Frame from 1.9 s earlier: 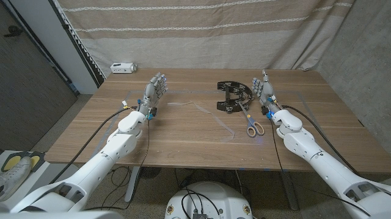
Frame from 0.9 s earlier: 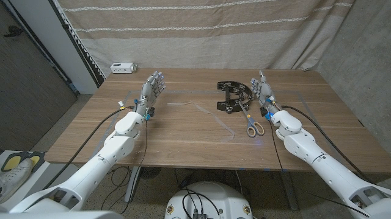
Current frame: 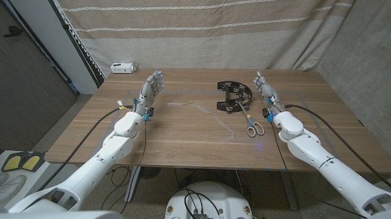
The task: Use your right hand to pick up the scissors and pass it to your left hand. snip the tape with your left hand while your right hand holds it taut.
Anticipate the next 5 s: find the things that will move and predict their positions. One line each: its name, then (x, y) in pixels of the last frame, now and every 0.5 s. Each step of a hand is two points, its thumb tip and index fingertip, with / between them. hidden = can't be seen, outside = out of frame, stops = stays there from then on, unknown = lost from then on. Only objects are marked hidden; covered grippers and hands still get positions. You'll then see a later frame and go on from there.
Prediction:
right robot hand: (258, 72)/(255, 78) (256, 73)/(257, 79) (252, 75)/(257, 78) (250, 79)/(257, 79) (247, 83)/(257, 81) (246, 86)/(256, 83) (246, 89)/(257, 85) (245, 91)/(258, 86) (244, 93)/(258, 87) stops

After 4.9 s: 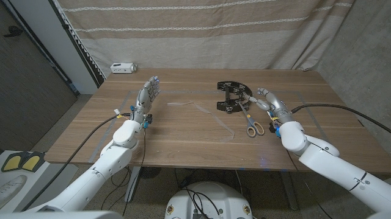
right robot hand: (244, 95)/(258, 89) (244, 98)/(258, 92) (245, 102)/(257, 93) (245, 104)/(258, 95) (245, 106)/(259, 97) (246, 109)/(259, 100) (247, 111)/(258, 102) (247, 113)/(257, 103) (247, 114)/(257, 104) (247, 114)/(256, 105) (247, 115)/(255, 107)

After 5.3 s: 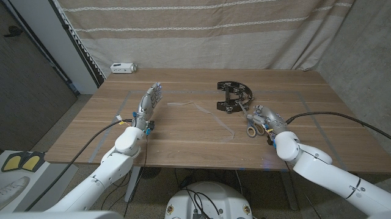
scissors with grey and orange handles: (251, 122) (251, 122) (251, 122) (251, 122) (251, 123) (250, 123) (249, 123) (247, 120) (246, 118) (245, 114) (244, 108)
right robot hand: (247, 116)/(255, 108) (246, 116)/(253, 109) (246, 117)/(253, 109) (247, 117)/(252, 110) (247, 117)/(251, 111) (247, 118)/(250, 111) (246, 118)/(249, 111) (245, 116)/(247, 110) (244, 114)/(245, 108) (242, 109)/(244, 104) (241, 102)/(243, 97)

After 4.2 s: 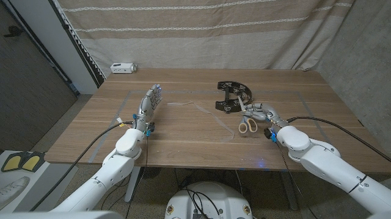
scissors with grey and orange handles: (246, 117) (244, 111) (243, 105) (242, 99) (242, 97) (241, 93) (241, 89) (241, 85) (239, 83) (238, 80) (237, 79)
left robot hand: (155, 85)/(159, 85) (154, 85)/(159, 85) (154, 86)/(158, 86) (154, 86)/(158, 86) (157, 85)/(161, 85) (163, 85)/(167, 87) (169, 84)/(173, 88) (171, 84)/(176, 86) (171, 82)/(178, 86) (174, 81)/(182, 85) (179, 81)/(189, 87)
right robot hand: (243, 113)/(244, 108) (242, 106)/(244, 101) (240, 100)/(243, 94) (238, 93)/(242, 88) (239, 90)/(242, 86) (240, 86)/(244, 82) (240, 81)/(244, 78) (240, 77)/(244, 73) (238, 74)/(242, 71) (237, 72)/(241, 69) (236, 71)/(240, 68)

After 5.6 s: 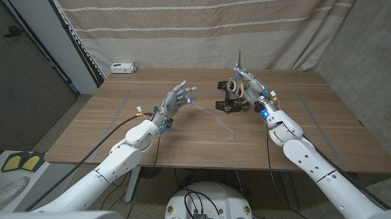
scissors with grey and orange handles: (236, 78) (236, 78) (236, 78) (235, 78) (235, 79) (236, 79) (236, 79) (233, 79) (231, 81) (228, 82) (227, 82)
left robot hand: (185, 81)/(196, 89) (192, 82)/(202, 90) (198, 84)/(207, 91) (203, 85)/(212, 93) (206, 87)/(216, 96) (209, 89)/(219, 97) (212, 91)/(222, 98) (213, 91)/(224, 97) (215, 92)/(224, 97) stops
right robot hand: (235, 69)/(239, 67) (234, 69)/(238, 67) (234, 69)/(238, 67) (234, 69)/(238, 67) (234, 69)/(238, 68) (234, 70)/(238, 68) (234, 70)/(238, 68) (232, 70)/(235, 68) (229, 71)/(233, 69) (225, 72)/(229, 70) (224, 73)/(228, 71)

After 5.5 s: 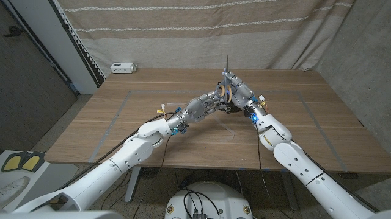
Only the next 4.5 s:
robot's left hand: (221, 95) (222, 96) (223, 98) (225, 98) (227, 99) (228, 98) stops
robot's right hand: (222, 73) (221, 74) (221, 75) (220, 75) (218, 76) (218, 76) (217, 77) stops

